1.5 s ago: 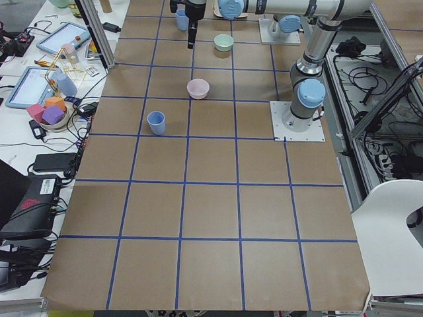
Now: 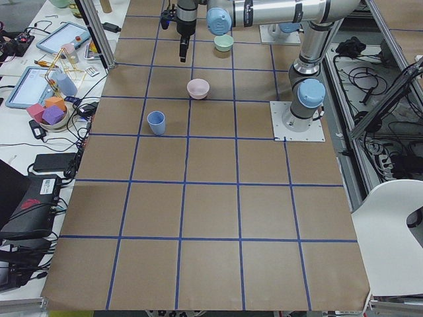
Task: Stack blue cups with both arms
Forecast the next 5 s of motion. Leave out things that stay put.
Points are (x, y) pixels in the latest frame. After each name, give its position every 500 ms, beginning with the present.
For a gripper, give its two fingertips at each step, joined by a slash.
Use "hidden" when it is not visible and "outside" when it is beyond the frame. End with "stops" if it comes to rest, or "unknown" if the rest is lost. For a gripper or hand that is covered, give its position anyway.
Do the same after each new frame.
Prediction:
blue cup: (157, 123) (157, 123) (157, 123) (156, 120) (154, 114) (152, 108) (152, 97) (156, 80) (159, 64) (161, 58) (162, 58)
robot's left gripper: (177, 73)/(182, 60) (165, 101)/(172, 88) (158, 113)/(165, 100) (155, 118)/(162, 107) (156, 117)/(158, 113) (153, 110)/(154, 110) (151, 82)/(151, 81) (152, 60)/(152, 60) (158, 54)/(158, 53) (161, 51)/(161, 51) (161, 53)/(161, 51)
robot's right gripper: outside outside (189, 2)/outside (178, 9)/(177, 1) (178, 13)/(178, 5) (181, 15)/(180, 8) (182, 18)/(182, 11) (184, 24)/(183, 17) (184, 21)/(184, 20) (182, 14)/(182, 14) (179, 5)/(179, 4)

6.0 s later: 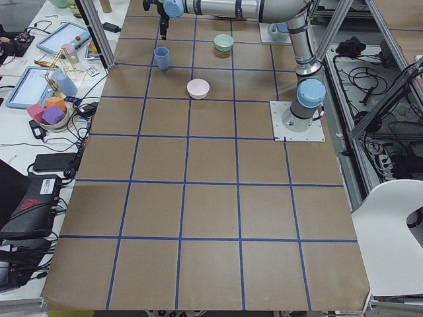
blue cup: hidden hidden hidden (159, 37) (159, 39) (159, 41) (160, 44) (160, 49) stops
robot's left gripper: (165, 40)/(168, 28) (182, 42)/(186, 31) (204, 56)/(207, 44) (203, 55)/(205, 42) stops
robot's right gripper: (173, 8)/(173, 8) (169, 17)/(169, 17) (165, 31)/(165, 31) (164, 39)/(164, 38) (164, 40)/(164, 40) (163, 42)/(164, 42) (163, 44)/(164, 44) (161, 46)/(165, 41) (161, 39)/(165, 33) (166, 23)/(171, 14) (184, 4)/outside

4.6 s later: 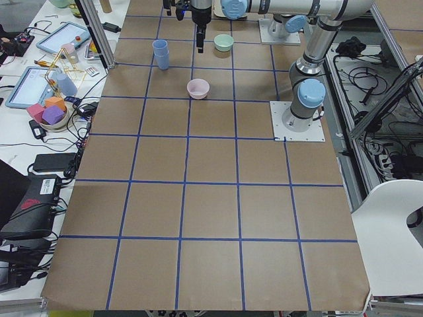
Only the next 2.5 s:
robot's right gripper: (168, 20)/(173, 11) (188, 3)/outside (203, 1)/outside outside outside outside

